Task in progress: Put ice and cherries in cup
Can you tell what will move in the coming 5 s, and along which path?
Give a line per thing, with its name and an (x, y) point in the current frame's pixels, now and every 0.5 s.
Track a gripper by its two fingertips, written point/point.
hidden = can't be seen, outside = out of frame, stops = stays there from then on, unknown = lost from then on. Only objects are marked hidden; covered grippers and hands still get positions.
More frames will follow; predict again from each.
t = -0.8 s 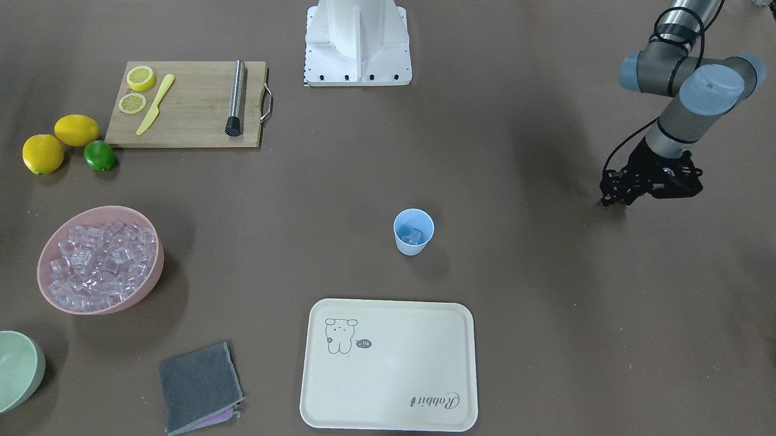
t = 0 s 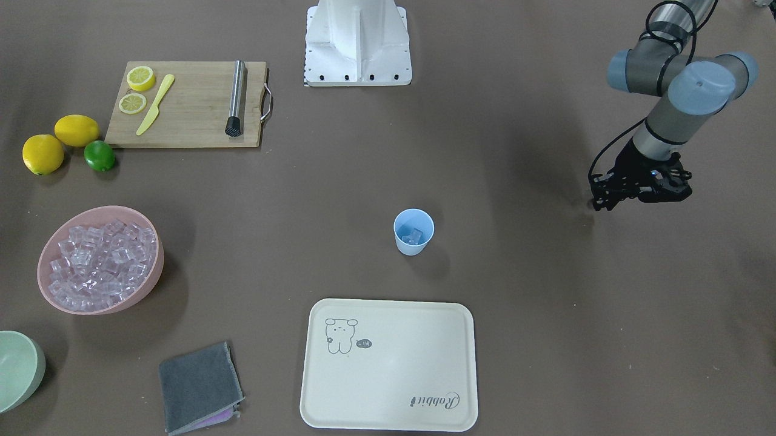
dark red cherries: (595, 210) hidden hidden hidden (413, 240) stops
black robot gripper: (594, 205)/(597, 210) (501, 225)/(504, 230) (415, 243)/(418, 249) (413, 239)/(417, 248) (412, 235)/(415, 246) (422, 214)/(424, 225) outside outside outside outside outside

